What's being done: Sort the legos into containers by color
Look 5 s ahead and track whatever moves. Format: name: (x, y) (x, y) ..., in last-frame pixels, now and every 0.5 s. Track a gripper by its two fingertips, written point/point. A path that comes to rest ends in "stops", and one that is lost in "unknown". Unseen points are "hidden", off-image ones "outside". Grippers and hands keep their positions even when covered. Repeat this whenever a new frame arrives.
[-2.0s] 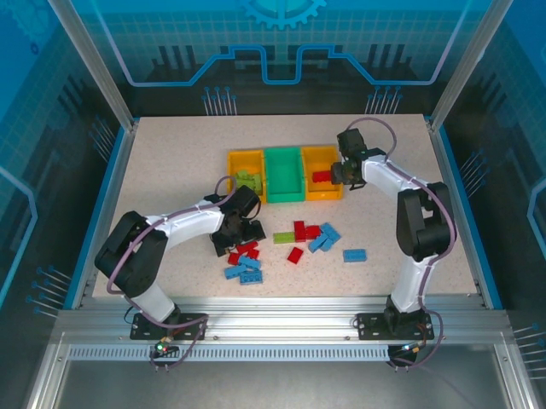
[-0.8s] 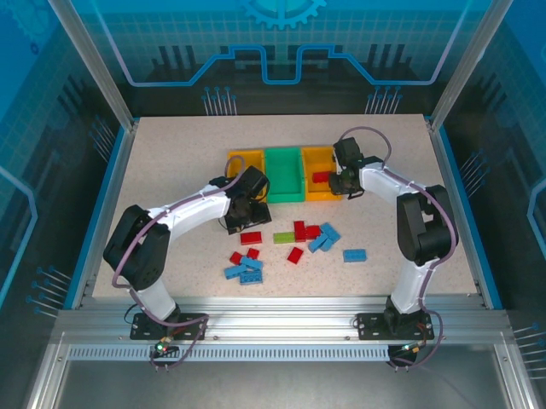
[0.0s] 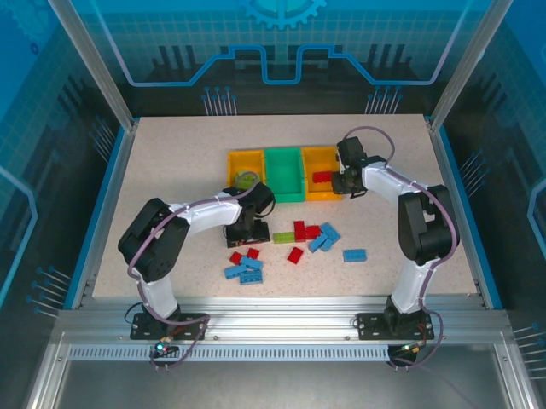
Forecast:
yellow bin with green bricks: (247, 177) (246, 178) (244, 179) (236, 188) (234, 193) stops
green bin: (284, 175) (283, 175) (282, 176) (274, 184) stops
yellow bin with red bricks: (322, 173) (321, 173) (318, 174) (312, 180) stops
long red brick: (250, 239) (253, 233) hidden hidden hidden (311, 184) (311, 184) (311, 184) (311, 184) (311, 184) hidden
robot's left gripper: (239, 245)/(261, 241) (248, 228)/(266, 226) (275, 183)/(293, 181) (294, 175)/(311, 175) (292, 177)/(320, 176) (244, 192)/(273, 186) (189, 220)/(214, 203) (192, 234)/(215, 216) (194, 238)/(216, 220) stops
robot's right gripper: (339, 187)/(347, 186) (340, 186)/(347, 186) (335, 188)/(338, 187) (327, 195)/(331, 194) (322, 193)/(341, 191) (287, 225)/(299, 206) (286, 256)/(288, 235) (278, 251)/(280, 233) (280, 246)/(280, 236) (270, 238)/(270, 230) (244, 211)/(246, 203)

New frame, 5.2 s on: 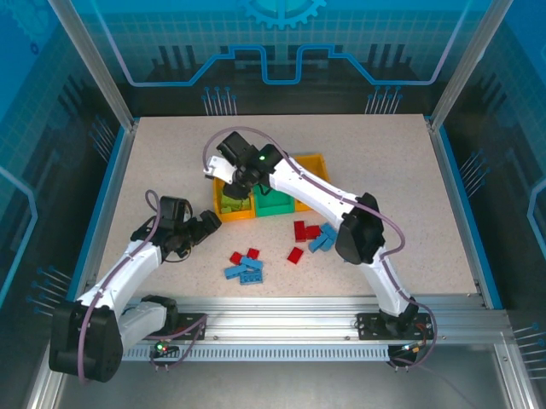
small red brick: (295, 255) (295, 255) (295, 255) (295, 255) (296, 255) (296, 255) hidden hidden hidden hidden (308, 172)
robot's left gripper: (194, 242)/(216, 224) (194, 245)/(215, 226) (194, 247)/(215, 228) (201, 248)/(226, 235) (202, 251)/(229, 240) (200, 250)/(227, 239) (200, 252)/(228, 244) (212, 252)/(241, 251) (217, 261)/(247, 262) (229, 283)/(260, 279) (239, 282)/(269, 277)
robot's right gripper: (230, 192)/(233, 184) (229, 186)/(241, 176) (250, 195)/(274, 183) (285, 249)/(311, 247) (281, 255)/(304, 256) (293, 258)/(301, 258) (312, 201)/(320, 201) (310, 178)/(319, 177) (301, 180)/(325, 178) (304, 182)/(329, 180) (324, 182)/(350, 183)

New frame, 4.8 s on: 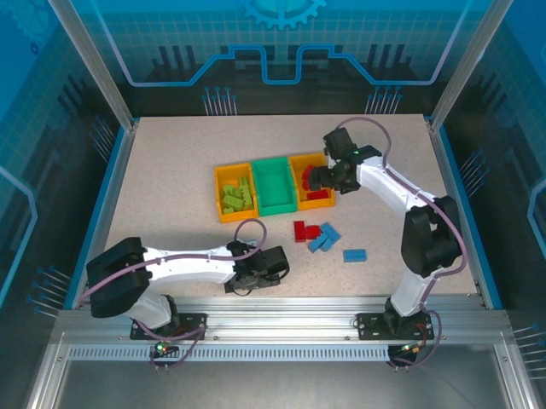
long red brick: (299, 231) (299, 231) (299, 231) (299, 231) (299, 231) (299, 231) (299, 231) (297, 232) (303, 206) (309, 180) (310, 178)
robot's left gripper: (237, 282)/(268, 277) (241, 279)/(267, 275) (247, 275)/(267, 273) (267, 233)/(287, 231) (263, 176)/(281, 174) (259, 177)/(287, 174) (233, 175)/(262, 168) (204, 214)/(233, 205) (200, 224)/(229, 214) (208, 246)/(238, 239) (222, 257)/(253, 254)
robot's right gripper: (315, 184)/(341, 184) (330, 189)/(356, 190) (331, 203)/(355, 204) (321, 219)/(345, 220) (306, 225)/(330, 223) (291, 225)/(313, 221) (288, 226)/(306, 221) (290, 228)/(300, 225) (282, 216)/(291, 214) (312, 166)/(321, 166) (305, 174)/(321, 172)

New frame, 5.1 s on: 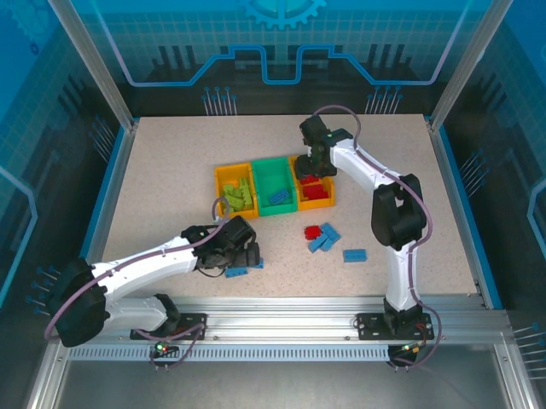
long blue brick: (235, 271) (235, 271) hidden hidden hidden hidden hidden hidden hidden (276, 183) (276, 183)
robot's left gripper: (220, 259)/(251, 256) (217, 269)/(248, 264) (220, 274)/(248, 268) (226, 272)/(246, 268) (231, 255)/(251, 252) (254, 197)/(273, 195) (262, 179)/(280, 177) (256, 179)/(285, 176) (247, 187)/(276, 184) (230, 212)/(260, 209) (224, 219)/(254, 216)
robot's right gripper: (302, 174)/(322, 172) (301, 169)/(323, 168) (302, 173)/(324, 171) (303, 168)/(326, 166) (315, 186)/(339, 184) (321, 217)/(343, 215) (321, 235)/(342, 233) (335, 245)/(361, 244) (341, 255)/(365, 254) stops

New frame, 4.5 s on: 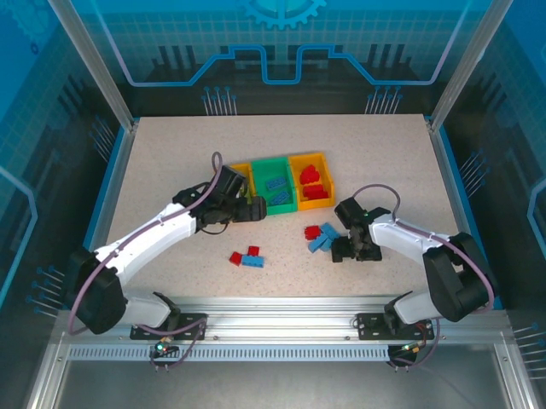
long blue brick: hidden hidden (352, 244) (351, 244) (350, 245) (349, 246) (347, 247) (343, 248) (340, 247) hidden hidden
robot's left gripper: (230, 212)/(260, 209) (224, 219)/(254, 216) (223, 221)/(253, 217) (223, 221)/(253, 218) (223, 222)/(252, 219) (220, 226)/(250, 223) (219, 226)/(249, 223) (218, 228)/(247, 225) (216, 230)/(246, 226) (216, 232)/(245, 228) (225, 245)/(255, 245)
robot's right gripper: (340, 258)/(366, 257) (339, 257)/(365, 255) (341, 248)/(368, 244) (339, 248)/(363, 242) (338, 248)/(359, 243) (336, 249)/(360, 243) (336, 251)/(359, 245) (330, 257)/(357, 250) (329, 257)/(353, 250) (331, 256)/(349, 250) (310, 221)/(328, 217)

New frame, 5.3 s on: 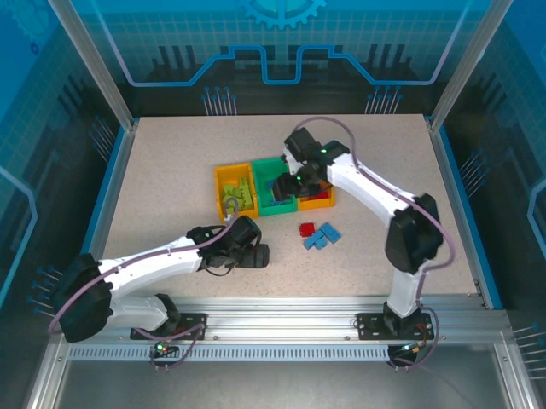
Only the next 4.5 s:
long blue brick: hidden hidden hidden (258, 264) hidden hidden hidden hidden hidden (277, 184)
robot's left gripper: (231, 255)/(261, 256) (235, 258)/(266, 259) (242, 257)/(267, 259) (246, 256)/(267, 258) (244, 259)/(270, 262) (249, 259)/(270, 262) (255, 248)/(274, 251) (255, 191)/(275, 191) (261, 174)/(280, 173) (257, 173)/(286, 171)
robot's right gripper: (279, 197)/(296, 195) (263, 190)/(285, 188) (275, 187)/(301, 186) (305, 196)/(331, 198) (311, 195)/(337, 198) (315, 194)/(340, 198) (321, 202)/(346, 205) (301, 228)/(325, 226) (292, 228)/(315, 225) (295, 229)/(317, 226)

